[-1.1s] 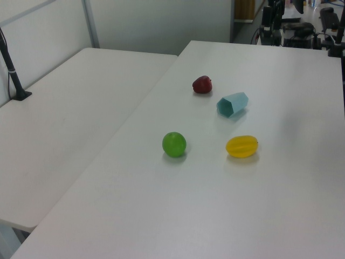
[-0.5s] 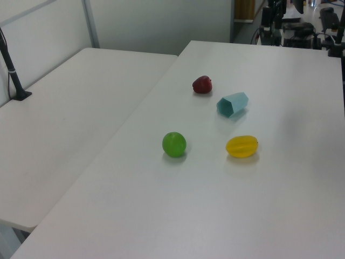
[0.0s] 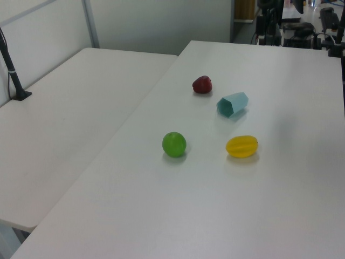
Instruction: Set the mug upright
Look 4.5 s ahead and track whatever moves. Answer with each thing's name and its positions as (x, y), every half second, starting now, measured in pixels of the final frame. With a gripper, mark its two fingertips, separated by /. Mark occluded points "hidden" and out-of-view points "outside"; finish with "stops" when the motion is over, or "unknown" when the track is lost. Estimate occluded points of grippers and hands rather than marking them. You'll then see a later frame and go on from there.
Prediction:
teal hexagonal mug: (232, 105) (232, 105) (232, 105) (232, 105) (235, 102) (234, 100) (231, 100) (227, 103) (224, 104) (224, 104)
gripper: (273, 35)/(263, 44) (248, 67)/(235, 83) (242, 83)/(232, 101) (236, 92)/(227, 109) (235, 92)/(231, 101) (233, 91)/(230, 96) (232, 86)/(232, 87) (229, 90)/(229, 91) (231, 88)/(225, 93) (246, 56)/(234, 63)

